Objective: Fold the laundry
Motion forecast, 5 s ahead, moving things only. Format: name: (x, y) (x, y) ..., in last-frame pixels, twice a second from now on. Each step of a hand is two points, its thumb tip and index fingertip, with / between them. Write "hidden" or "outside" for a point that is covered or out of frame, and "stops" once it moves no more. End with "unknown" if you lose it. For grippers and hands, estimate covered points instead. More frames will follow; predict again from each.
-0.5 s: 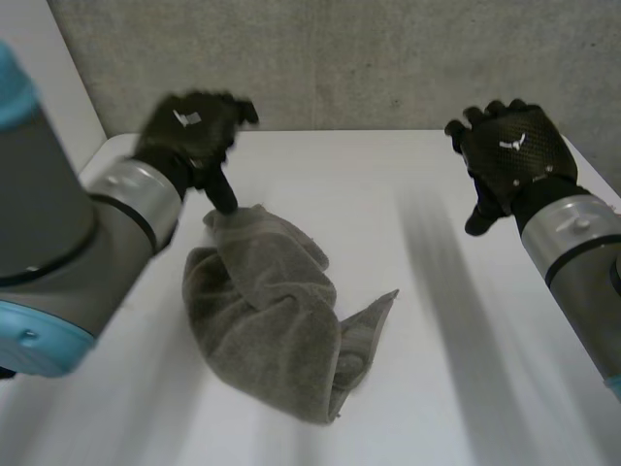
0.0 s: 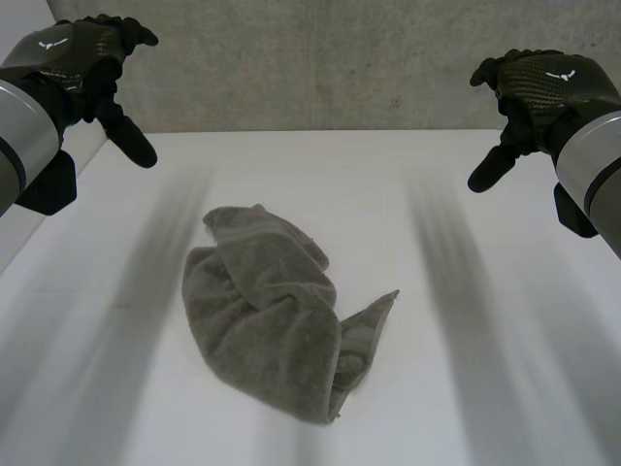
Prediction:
gray towel: (276, 317) (289, 291) (302, 266) (313, 249) (316, 263) (318, 278) (318, 274) (305, 198) (292, 122) (298, 155) (310, 215)
left hand: (149, 161)/(155, 42) (202, 178)/(214, 90) (255, 196)/(272, 137) (297, 214)/(318, 181) (295, 235)/(313, 208) (294, 257)/(309, 234) (283, 259)/(293, 240) (230, 187)/(237, 165) (177, 115)/(180, 90) (173, 176)/(180, 138) (180, 269)/(194, 218)
right hand: (474, 186)/(474, 83) (461, 194)/(456, 118) (448, 201)/(438, 154) (437, 208)/(424, 184) (437, 214)/(424, 191) (436, 220)/(424, 197) (438, 216)/(426, 194) (449, 175)/(438, 151) (460, 134)/(450, 109) (470, 175)/(459, 150) (480, 235)/(467, 212)

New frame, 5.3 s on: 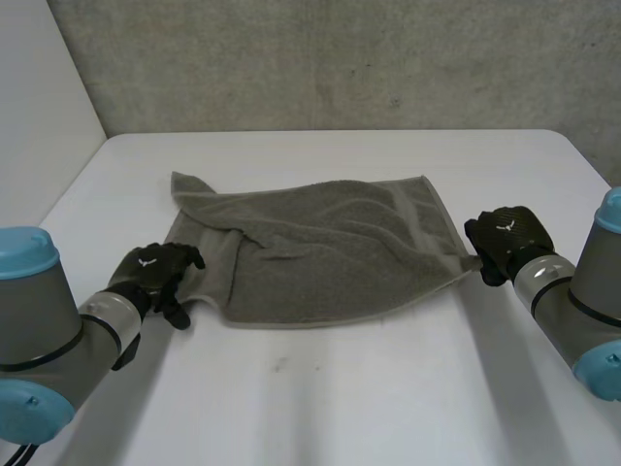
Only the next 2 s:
gray towel: (316, 250) (309, 229) (328, 247) (335, 85) (322, 215)
left hand: (184, 325)/(202, 266) (150, 221)/(165, 189) (118, 190)/(139, 169) outside (181, 239)/(190, 215)
right hand: (486, 272)/(473, 249) (529, 202)/(513, 177) (567, 171)/(541, 143) outside (477, 233)/(465, 212)

